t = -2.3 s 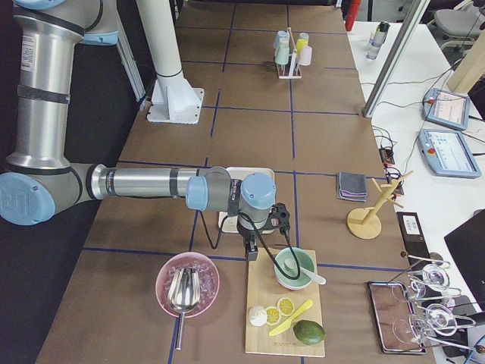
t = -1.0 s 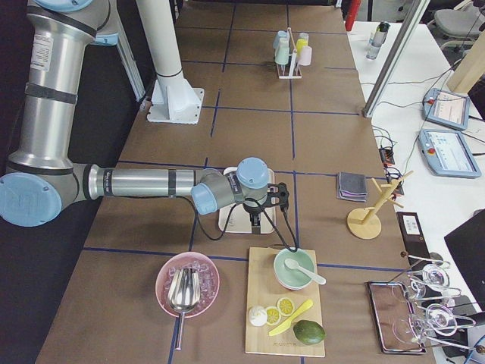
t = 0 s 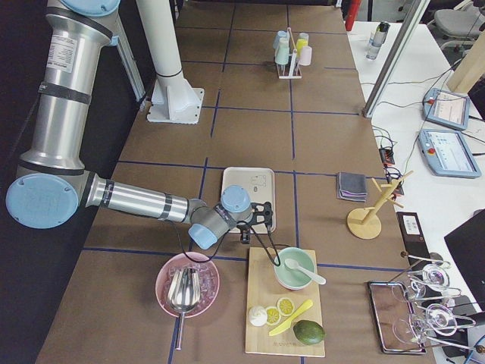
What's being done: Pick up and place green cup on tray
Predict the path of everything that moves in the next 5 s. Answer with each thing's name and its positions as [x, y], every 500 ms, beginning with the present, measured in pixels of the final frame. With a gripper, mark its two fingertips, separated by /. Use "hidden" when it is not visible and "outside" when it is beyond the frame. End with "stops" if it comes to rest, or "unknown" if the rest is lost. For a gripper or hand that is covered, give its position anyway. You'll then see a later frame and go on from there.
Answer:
cream rectangular tray: [248, 199] [247, 199] [246, 198] [246, 197] [250, 185] [254, 171] [265, 142] [270, 119] [271, 105] [265, 106] [259, 107]
robot's right gripper: [247, 219]/[247, 239] [245, 224]/[246, 238] [245, 227]/[245, 235] [244, 228]/[245, 233] [245, 228]/[245, 229] [249, 209]/[249, 210] [266, 174]/[266, 175] [277, 136]/[277, 137] [268, 124]/[268, 124] [260, 125]/[260, 125] [257, 126]/[257, 126]

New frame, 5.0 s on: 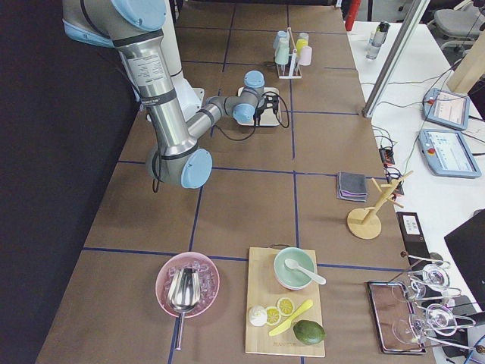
robot's left gripper: outside outside outside/[263, 0] outside/[263, 0] outside/[263, 0] outside/[264, 0] outside/[264, 1] outside outside outside outside
robot's right gripper: [257, 126]/[257, 126] [256, 128]/[256, 129] [256, 131]/[256, 132] [254, 131]/[254, 133] [255, 119]/[254, 132] [270, 119]/[271, 133] [284, 142]/[290, 158] [272, 186]/[282, 207] [242, 225]/[248, 251] [240, 229]/[243, 256] [241, 230]/[244, 256]

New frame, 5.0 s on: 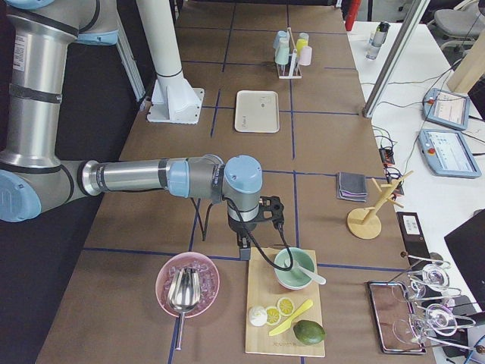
robot's left gripper: outside outside/[292, 2] [297, 12]/[284, 18] [291, 21]/[276, 28] [288, 25]/[273, 29] [286, 32]/[271, 33] [285, 44]/[271, 42] [286, 48]/[272, 46] [288, 53]/[273, 51] [289, 58]/[275, 56] [289, 60]/[275, 58]
robot's right gripper: [241, 230]/[244, 256] [241, 229]/[244, 256] [241, 229]/[244, 256] [239, 230]/[242, 257] [238, 231]/[241, 258] [238, 232]/[240, 259] [234, 234]/[236, 261] [233, 236]/[234, 263] stops

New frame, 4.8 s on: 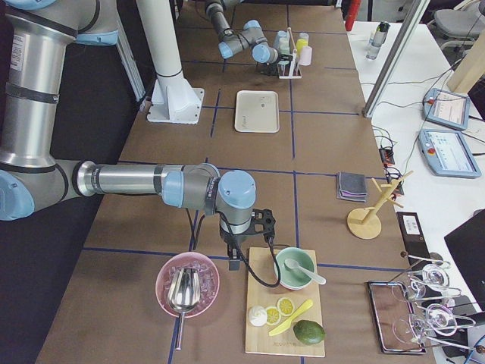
pale green cup: [283, 52] [284, 52] [284, 51] [285, 50] [285, 49] [285, 41] [285, 30] [285, 19] [282, 32] [278, 45] [277, 50]
robot's left gripper: [289, 59]/[275, 58] [289, 61]/[275, 59] [289, 61]/[276, 60] [288, 61]/[278, 60] [288, 59]/[279, 59] [288, 53]/[279, 53] [290, 40]/[280, 41] [291, 29]/[280, 32] [288, 38]/[278, 43] [285, 46]/[275, 53] [283, 49]/[274, 56]

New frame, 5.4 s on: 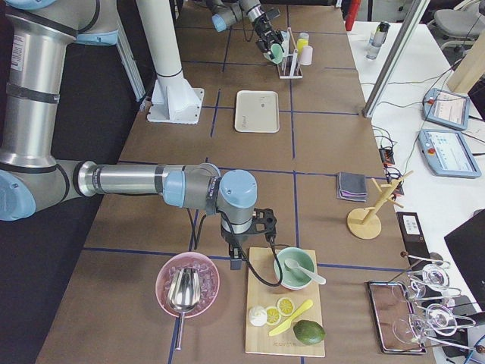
pale green cup: [275, 54] [274, 62] [273, 70] [273, 78] [272, 87] [271, 95] [270, 99] stops
robot's left gripper: [282, 54]/[273, 60] [286, 59]/[278, 63] [282, 67]/[275, 69] [280, 80]/[274, 83] [279, 87]/[273, 91] [279, 94]/[273, 98] [277, 98]/[271, 103] [276, 95]/[268, 102] [273, 89]/[263, 95] [276, 83]/[264, 88] [286, 75]/[275, 81]

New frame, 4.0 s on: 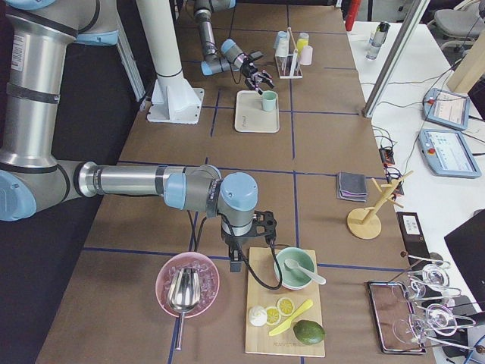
robot's left gripper: [273, 90]/[263, 96] [275, 83]/[264, 88] [285, 76]/[274, 82] [288, 64]/[277, 71] [289, 46]/[277, 54] [295, 25]/[284, 33] outside/[289, 6] outside outside outside outside

